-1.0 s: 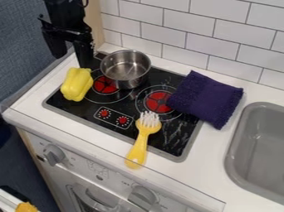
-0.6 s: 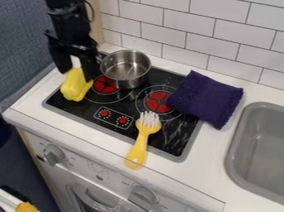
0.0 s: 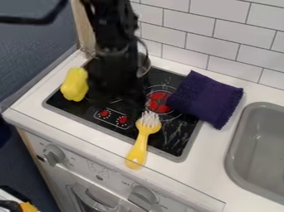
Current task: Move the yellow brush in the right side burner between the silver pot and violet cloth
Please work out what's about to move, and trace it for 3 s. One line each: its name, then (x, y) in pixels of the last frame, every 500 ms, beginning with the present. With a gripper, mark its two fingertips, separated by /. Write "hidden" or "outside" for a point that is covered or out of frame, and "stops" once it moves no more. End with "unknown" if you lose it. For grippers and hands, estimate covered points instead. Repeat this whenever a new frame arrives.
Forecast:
yellow brush: (143, 139) (143, 139) (144, 137) (146, 136) (150, 104) (161, 85) (167, 82)
black robot gripper: (98, 105)/(133, 119) (117, 136)/(147, 150) (125, 139)/(148, 150) (134, 141)/(149, 150) (138, 105)/(152, 113) (149, 88)/(160, 94) (153, 83)/(162, 87)

